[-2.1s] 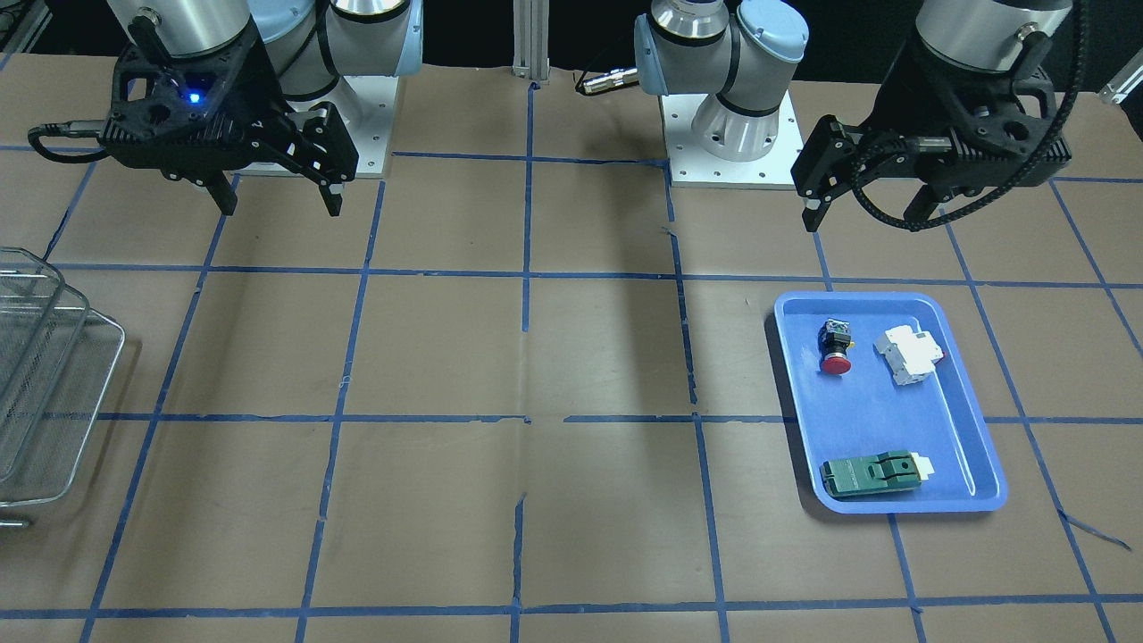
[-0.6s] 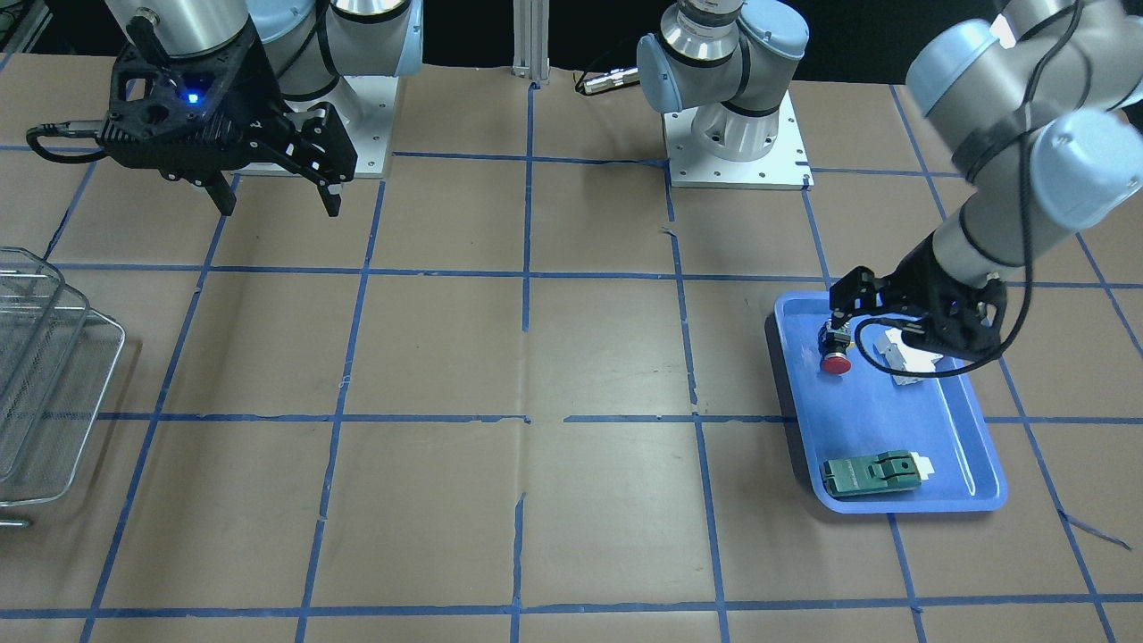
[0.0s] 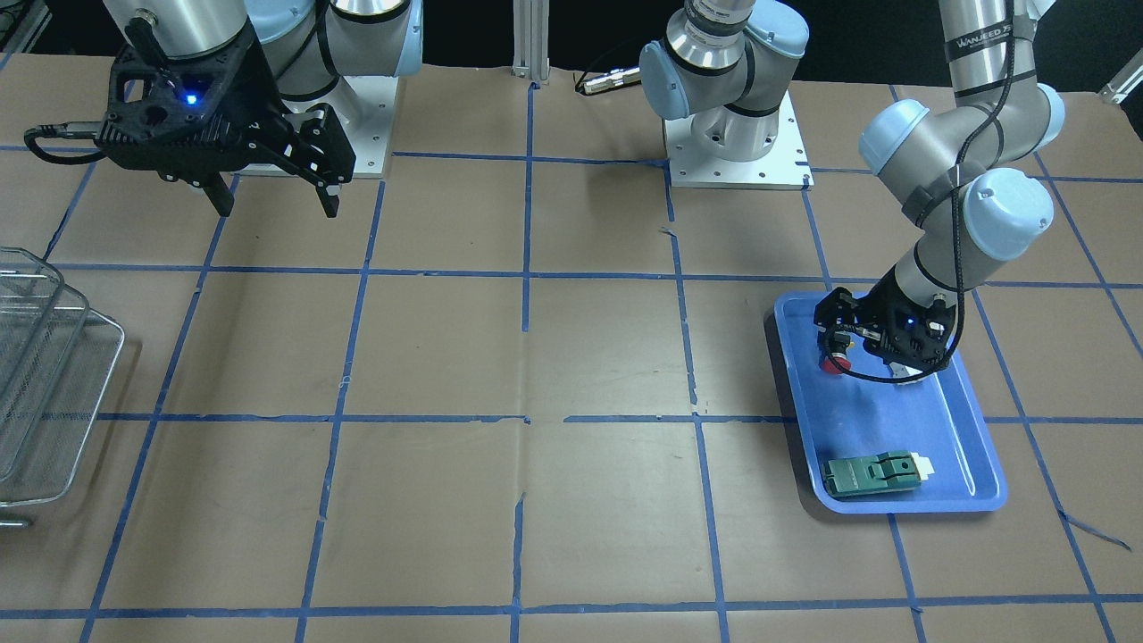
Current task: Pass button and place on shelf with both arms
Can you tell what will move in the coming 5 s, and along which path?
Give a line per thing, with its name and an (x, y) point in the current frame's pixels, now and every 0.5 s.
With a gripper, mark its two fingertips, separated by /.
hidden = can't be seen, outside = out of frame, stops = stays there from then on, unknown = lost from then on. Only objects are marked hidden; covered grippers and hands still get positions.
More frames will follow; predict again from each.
red-capped push button: (834, 347) (834, 347) (834, 347) (833, 346) (829, 345) (803, 335) (658, 274) (502, 195) (471, 156) (462, 157) (455, 152)
robot's left gripper: (881, 358)/(821, 339) (865, 353)/(810, 332) (856, 352)/(802, 332) (855, 351)/(802, 331) (842, 349)/(816, 339) (813, 337)/(786, 326) (653, 291)/(631, 275) (482, 183)/(472, 155) (460, 152)/(462, 124) (449, 154)/(445, 125) (442, 149)/(437, 119)
robot's right gripper: (329, 213)/(233, 211) (329, 213)/(233, 211) (333, 220)/(238, 218) (335, 206)/(241, 205) (328, 163)/(233, 158) (340, 131)/(245, 134) (353, 115)/(258, 124) (336, 109)/(239, 117) (281, 115)/(184, 131) (251, 105)/(182, 145) (289, 111)/(260, 172)

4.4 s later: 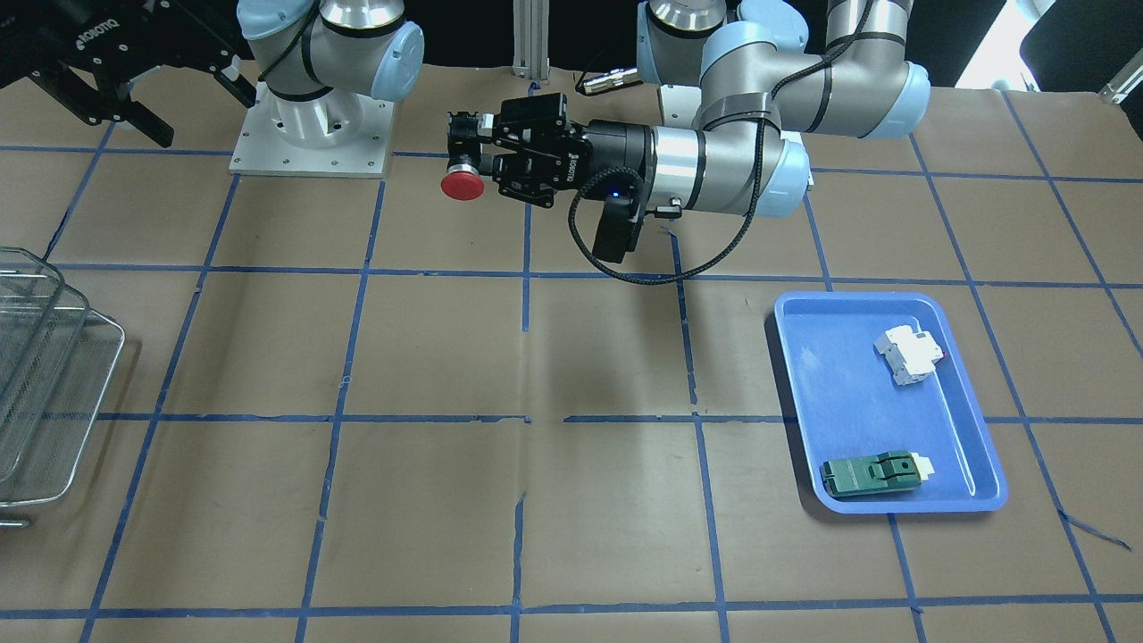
red-capped push button: (463, 157) (456, 153) (450, 149) (446, 146) (446, 145) (446, 143) (445, 142) stops
robot's right gripper: (250, 105)/(176, 141) (282, 110)/(249, 169) (379, 113)/(365, 182) (438, 117)/(424, 188) (443, 131)/(433, 201) (460, 133)/(452, 195) (474, 132)/(466, 190) (473, 137)/(465, 192) (470, 139)/(462, 196) (475, 152)/(470, 187) (472, 165)/(472, 166)

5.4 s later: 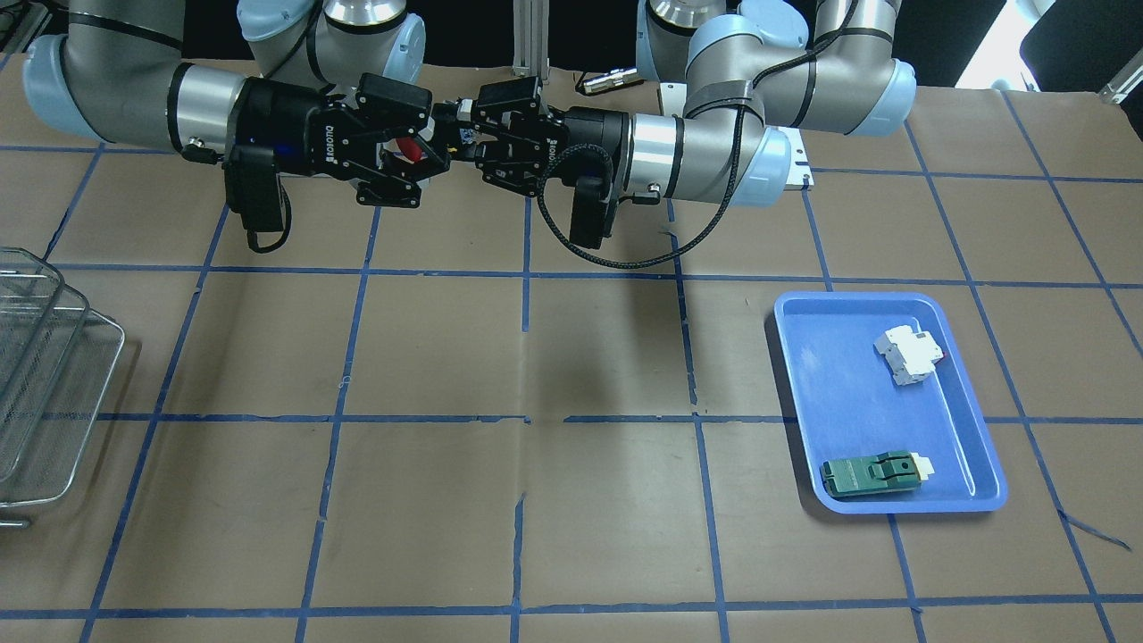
red-capped push button: (438, 138) (438, 135) (437, 134) (437, 134) (436, 134) (435, 134) (410, 137) (361, 143) (235, 170) (33, 216) (3, 243)
robot's left gripper: (438, 144)/(433, 115) (438, 144)/(433, 114) (438, 144)/(433, 114) (438, 143)/(433, 114) (437, 142)/(433, 112) (438, 142)/(432, 112) (452, 154)/(442, 93) (514, 223)/(489, 169) (659, 329)/(599, 310) (805, 272)/(722, 266) (842, 217)/(755, 212)
robot's right gripper: (465, 163)/(464, 166) (437, 152)/(430, 197) (405, 140)/(393, 202) (419, 123)/(409, 166) (422, 130)/(416, 158) (419, 130)/(412, 158) (412, 133)/(404, 161) (354, 141)/(336, 166) (194, 180)/(162, 199) outside outside

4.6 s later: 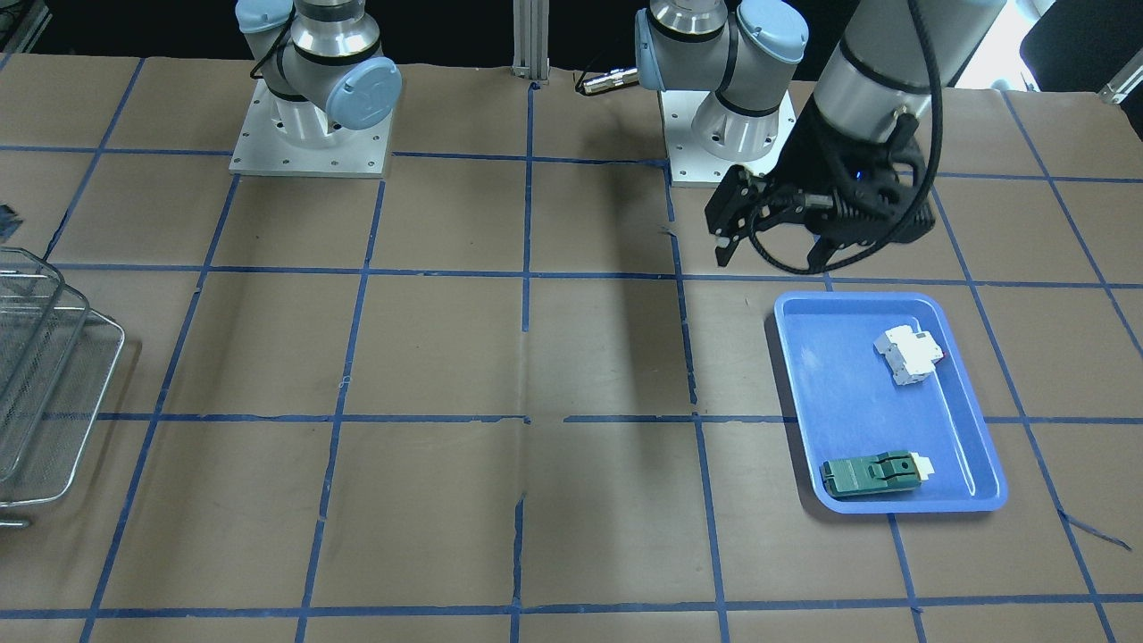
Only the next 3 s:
red-capped push button: (2, 223) (4, 246) (6, 270) (7, 288) stops
robot's left gripper: (816, 258)/(732, 252) (844, 216)/(757, 212) stops
robot's right gripper: outside outside outside outside (121, 169)/(21, 187) (295, 175)/(201, 182) (287, 207)/(188, 209)

